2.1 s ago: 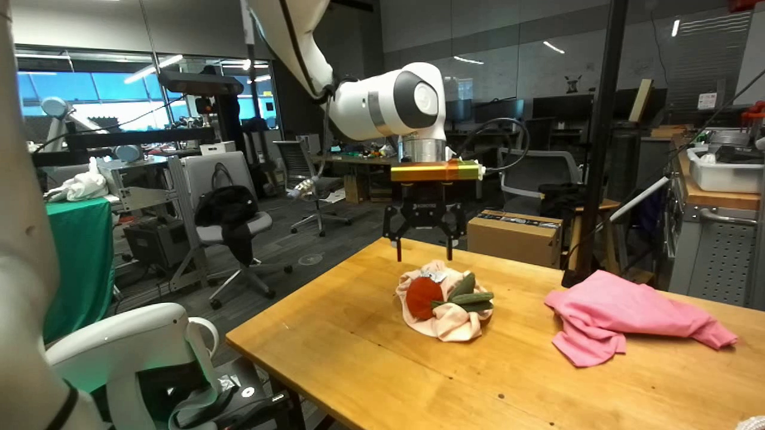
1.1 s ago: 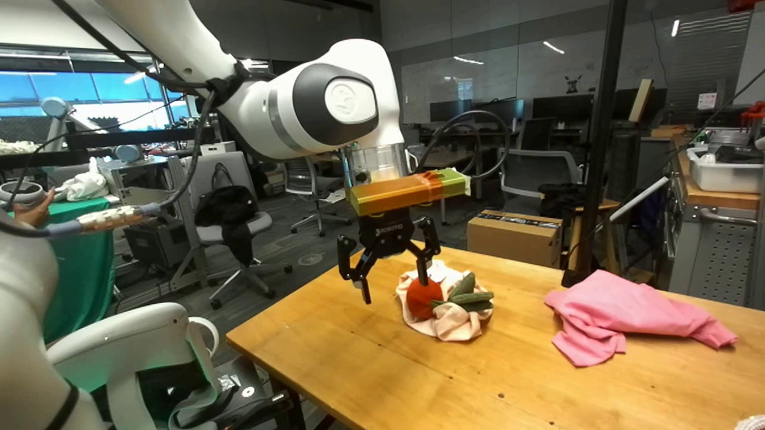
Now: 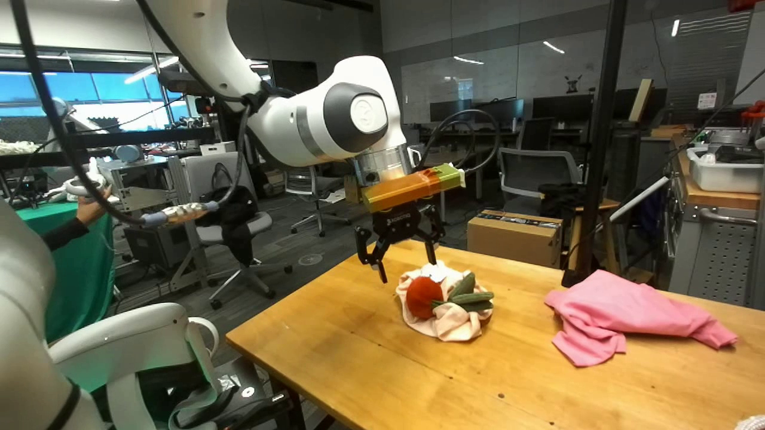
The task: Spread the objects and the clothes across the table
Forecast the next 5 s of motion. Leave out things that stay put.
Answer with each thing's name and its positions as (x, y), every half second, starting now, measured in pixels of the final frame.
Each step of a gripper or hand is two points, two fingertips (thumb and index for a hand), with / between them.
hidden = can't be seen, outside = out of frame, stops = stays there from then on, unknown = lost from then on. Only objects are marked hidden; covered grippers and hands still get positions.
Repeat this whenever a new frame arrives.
human hand: (91, 196)/(110, 188) (91, 198)/(109, 190) (95, 200)/(113, 194) (99, 203)/(117, 197) (101, 206)/(119, 200) (102, 207)/(120, 201) (102, 209)/(120, 203) (101, 211)/(118, 205) (96, 208)/(113, 202) (89, 201)/(106, 195) (82, 193)/(100, 187)
gripper: (431, 263)/(387, 280) (434, 262)/(392, 277) (430, 268)/(389, 283) (443, 266)/(403, 281) (448, 273)/(409, 287) (445, 283)/(406, 294) (442, 286)/(402, 293) (440, 289)/(401, 294) (438, 295)/(407, 298) (430, 299)/(421, 300) (428, 301)/(424, 302)

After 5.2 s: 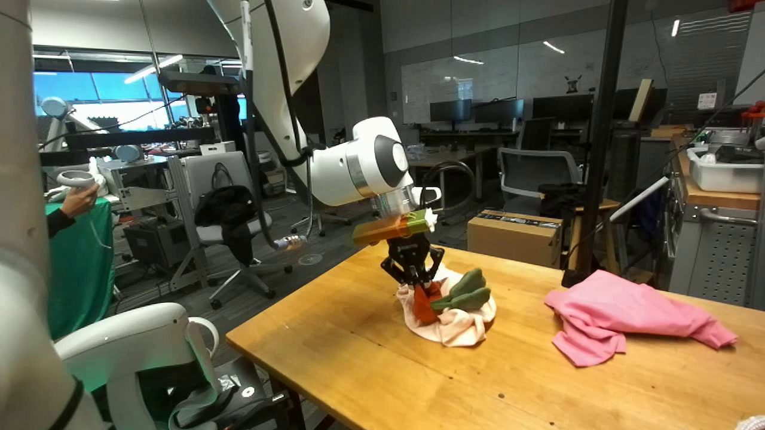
red plush radish with green leaves: (451, 296) (438, 278) (420, 262) (368, 269) (330, 277) (320, 290) (325, 310) (328, 318) stops
human hand: (79, 190)/(97, 184) (56, 180)/(75, 175) (35, 172)/(55, 167) (29, 173)/(51, 169) (37, 179)/(57, 174) (45, 189)/(64, 183) (48, 191)/(69, 185) (39, 181)/(63, 177) (20, 168)/(43, 167) outside outside
gripper: (426, 297)/(422, 298) (422, 269)/(418, 270) (396, 251)/(392, 252) (347, 255)/(342, 255) (308, 262)/(304, 262) (302, 275)/(298, 275) (305, 297)/(301, 297) (315, 300)/(292, 299) (315, 285)/(275, 286) (300, 231)/(252, 237) (299, 146)/(248, 166)

